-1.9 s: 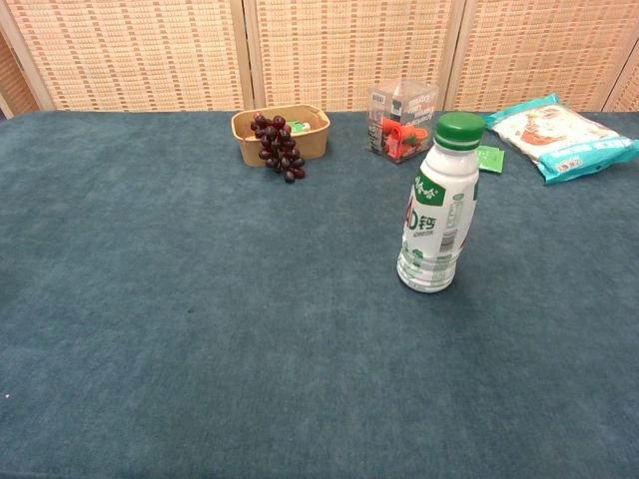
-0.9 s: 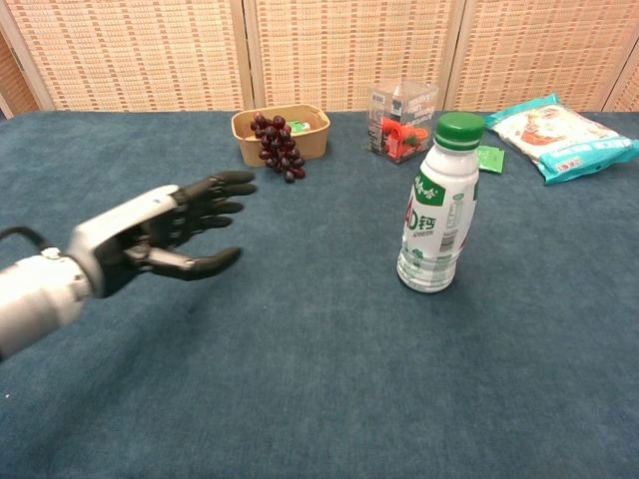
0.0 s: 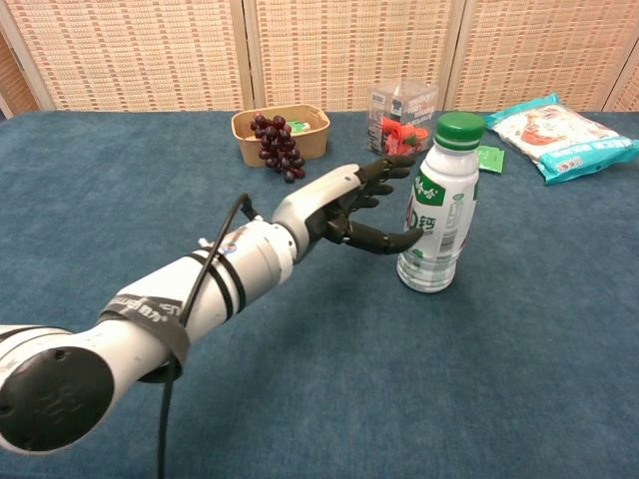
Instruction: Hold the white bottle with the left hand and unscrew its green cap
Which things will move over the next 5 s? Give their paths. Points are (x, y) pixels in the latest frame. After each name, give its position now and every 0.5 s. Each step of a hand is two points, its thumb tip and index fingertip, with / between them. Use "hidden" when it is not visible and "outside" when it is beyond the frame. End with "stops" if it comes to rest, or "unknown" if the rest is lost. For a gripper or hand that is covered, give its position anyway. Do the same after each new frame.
white bottle: (439, 214) (449, 214) (450, 216) (435, 209) (383, 195) (344, 209) (330, 219) (330, 220) (329, 220) (332, 220) (335, 221)
green bottle cap: (460, 128) (479, 129) (482, 132) (453, 118) (396, 100) (356, 119) (341, 131) (341, 133) (338, 133) (347, 135) (353, 136)
left robot hand: (422, 232)/(414, 161) (470, 237)/(459, 169) (479, 232)/(468, 170) (467, 216)/(453, 165) (415, 203)/(401, 156) (373, 217)/(361, 169) (357, 228)/(346, 178) (358, 230)/(346, 180) (358, 230)/(346, 180) (361, 235)/(350, 183) (363, 237)/(353, 184)
right robot hand: outside outside outside outside (637, 165)/(598, 46) (595, 189)/(514, 71) (535, 200)/(437, 96) (466, 206)/(377, 120) (430, 209)/(354, 122) (406, 209)/(326, 122) (421, 190)/(341, 102)

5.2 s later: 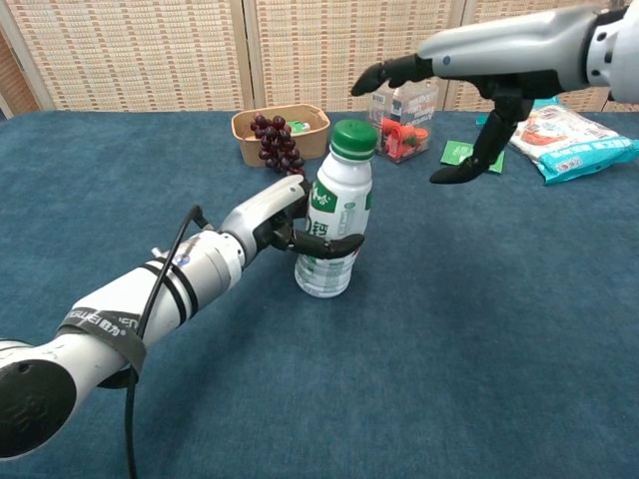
white bottle: (335, 221) (343, 221) (344, 219) (343, 219) (342, 219) (338, 218) (338, 218) (341, 217) (338, 213) (312, 195) (312, 193)
green bottle cap: (354, 137) (370, 138) (373, 135) (372, 134) (369, 134) (362, 133) (363, 134) (374, 156) (399, 282) (522, 403) (533, 426)
left robot hand: (363, 237)/(354, 185) (369, 240)/(362, 190) (370, 241)/(363, 191) (368, 243)/(361, 192) (366, 244)/(359, 192) (362, 244)/(355, 191) (363, 246)/(356, 192) (364, 247)/(358, 193) (361, 245)/(355, 192) (341, 227)/(335, 190) (338, 227)/(334, 197)
right robot hand: (430, 180)/(352, 93) (433, 202)/(352, 114) (417, 202)/(332, 112) (426, 180)/(352, 95) (418, 189)/(350, 114) (395, 192)/(334, 130) (383, 165)/(338, 115) (367, 151)/(341, 118) (370, 135)/(366, 114) (436, 125)/(386, 50) (457, 123)/(401, 28)

